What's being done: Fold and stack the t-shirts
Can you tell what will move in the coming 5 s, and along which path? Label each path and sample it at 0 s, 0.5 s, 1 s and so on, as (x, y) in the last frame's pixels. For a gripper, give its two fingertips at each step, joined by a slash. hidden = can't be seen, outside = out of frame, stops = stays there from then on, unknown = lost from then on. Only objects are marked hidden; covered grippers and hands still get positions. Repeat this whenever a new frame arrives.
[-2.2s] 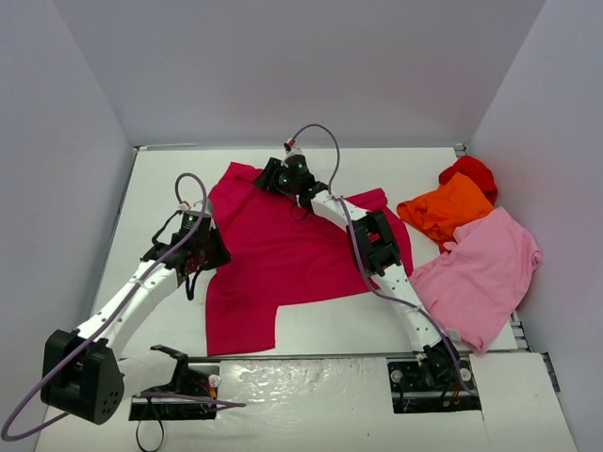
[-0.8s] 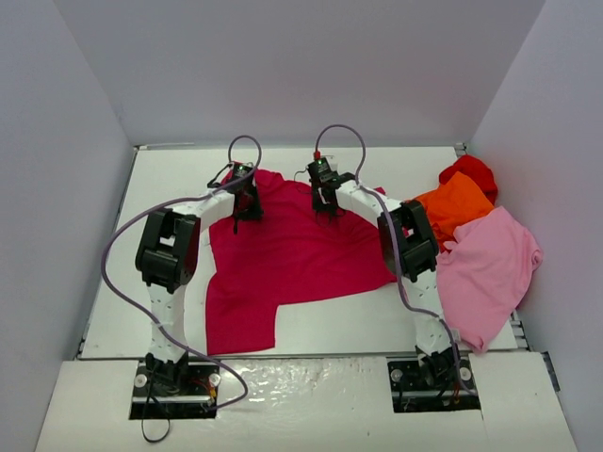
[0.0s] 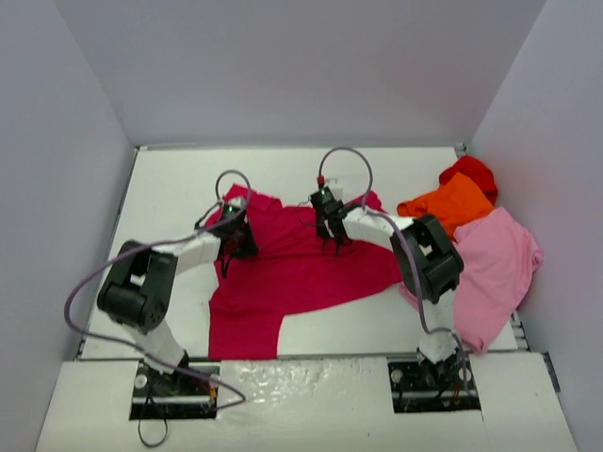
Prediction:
crimson t-shirt: (290, 266) (290, 279) stops
left gripper: (254, 255)/(258, 250) (242, 275)/(246, 271) (239, 263)/(227, 228) (234, 267)/(220, 231) (227, 271)/(212, 234) (230, 274)/(214, 237) (233, 276)/(218, 238) (234, 276)/(219, 238) (232, 278)/(216, 240) stops
right gripper: (318, 235)/(323, 237) (314, 249)/(320, 252) (279, 218)/(278, 183) (267, 223)/(268, 191) (253, 229)/(257, 199) (245, 219)/(253, 192) (254, 196)/(268, 170) (258, 194)/(269, 170) (231, 199)/(246, 174) (225, 207)/(242, 181) (232, 215)/(248, 188)

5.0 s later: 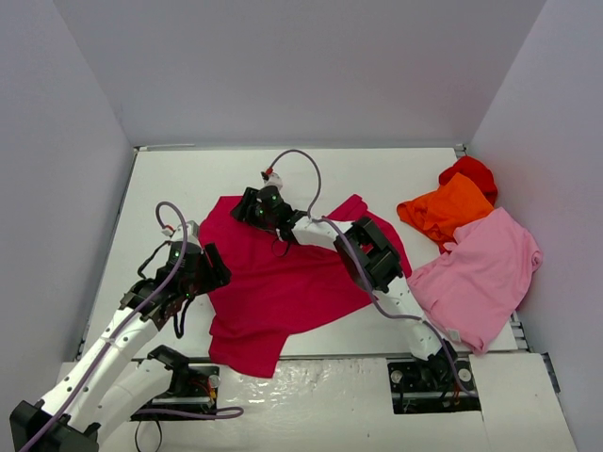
crimson t-shirt: (290, 277) (290, 276) (290, 274) (290, 272) (290, 269) (290, 269) (290, 269) (288, 265) stops
left gripper: (229, 282)/(213, 244) (231, 281)/(214, 243) (232, 280)/(216, 243) (233, 280)/(217, 243) (237, 274)/(222, 238) (249, 252)/(239, 225) (271, 223)/(275, 218) (248, 211)/(252, 205) (234, 206)/(238, 201) (247, 226)/(252, 222) (268, 250)/(273, 246)
right gripper: (232, 215)/(248, 188) (236, 210)/(253, 188) (243, 199)/(265, 183) (262, 181)/(278, 166) (293, 157)/(299, 135) (323, 152)/(339, 130) (360, 208)/(366, 211) (365, 218)/(371, 221) (363, 223)/(369, 226) (345, 214)/(351, 217) (338, 203)/(343, 206)

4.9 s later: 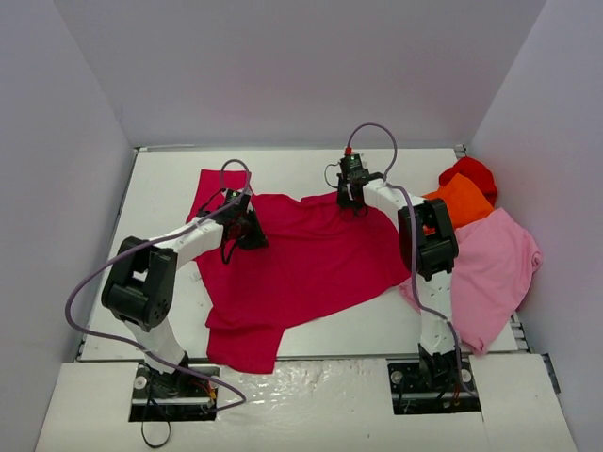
crimson t-shirt: (286, 262) (288, 261) (288, 261) (288, 261) (288, 260) (288, 259) (288, 259) (288, 259) (288, 256) (284, 239) (283, 238)
left gripper: (264, 248)/(269, 244) (280, 256)/(284, 252) (280, 257)/(285, 253) (280, 256)/(285, 252) (280, 255)/(284, 251) (271, 255)/(276, 250) (211, 252)/(218, 241) (211, 236)/(219, 228) (215, 229)/(221, 221) (218, 194)/(225, 186) (200, 183)/(207, 176)
right gripper: (338, 203)/(344, 206) (336, 202)/(342, 205) (332, 195)/(337, 198) (333, 194)/(338, 196) (331, 185)/(336, 188) (330, 182)/(336, 185) (336, 213)/(341, 215) (277, 268)/(283, 272) (264, 280)/(269, 284) (261, 281)/(267, 285) (296, 235)/(302, 238)

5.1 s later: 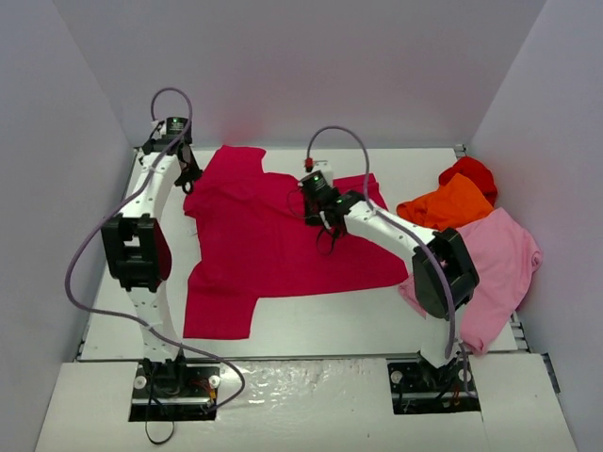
crimson t-shirt: (283, 238) (283, 238) (282, 237) (280, 235) (272, 236) stops
left gripper: (195, 181)/(202, 173) (213, 223)/(219, 216) (226, 242)/(230, 234) (213, 247)/(217, 241) (204, 246)/(208, 239) (203, 244)/(208, 237) (211, 244)/(216, 238) (212, 246)/(217, 240) (214, 248)/(219, 241) stops
right gripper: (305, 222)/(312, 225) (345, 208)/(351, 210) (353, 202)/(359, 204) (365, 196)/(371, 199) (359, 184)/(365, 186) (355, 174)/(361, 177) (357, 179)/(363, 181) (360, 180)/(366, 182) (360, 177)/(366, 180) (358, 177)/(364, 180) (355, 176)/(362, 179)

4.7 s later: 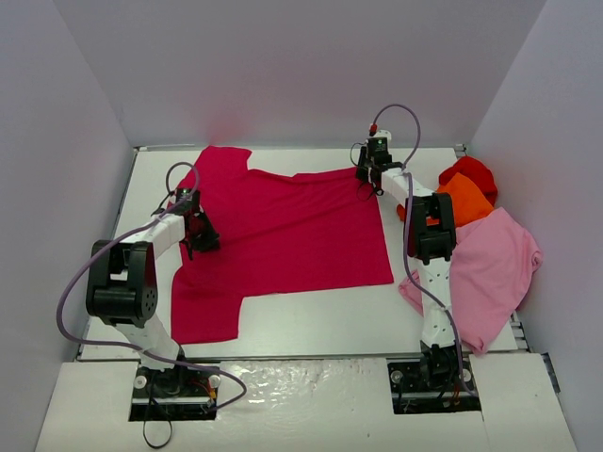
left gripper: (216, 250)/(220, 243) (218, 251)/(222, 245) (218, 252)/(223, 246) (219, 252)/(224, 246) (220, 250)/(224, 245) (222, 248)/(226, 242) (221, 243)/(225, 237) (220, 239)/(224, 232) (217, 229)/(220, 222) (253, 237)/(258, 231) (273, 242)/(278, 238)
right gripper: (356, 176)/(363, 180) (354, 175)/(362, 179) (356, 176)/(363, 179) (355, 165)/(361, 171) (359, 175)/(365, 180) (344, 197)/(351, 199) (351, 233)/(358, 235) (358, 269)/(365, 272) (359, 249)/(366, 253) (338, 200)/(344, 203) (331, 189)/(337, 192)

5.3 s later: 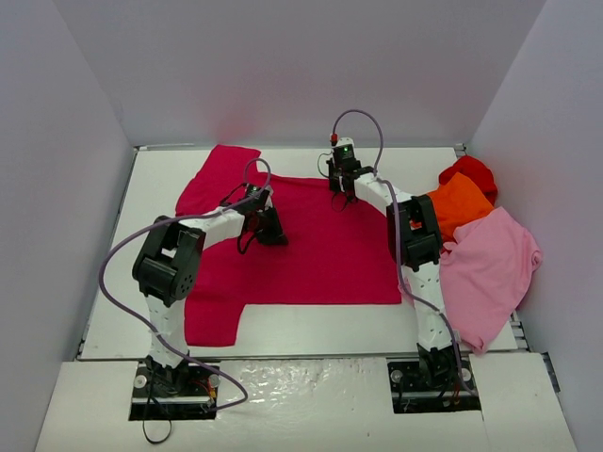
left gripper: (283, 245)/(287, 241) (288, 241)/(293, 237) (289, 240)/(294, 236) (289, 240)/(293, 236) (288, 240)/(293, 236) (288, 241)/(293, 237) (288, 241)/(293, 238) (288, 241)/(293, 238) (288, 241)/(293, 239) (288, 242)/(294, 239) (287, 240)/(299, 235)
right gripper: (330, 188)/(335, 191) (333, 189)/(339, 192) (336, 184)/(342, 187) (339, 178)/(344, 181) (341, 174)/(347, 176) (348, 180)/(353, 182) (353, 185)/(359, 187) (356, 184)/(362, 186) (358, 182)/(364, 184) (361, 181)/(366, 183) (365, 185)/(370, 186)

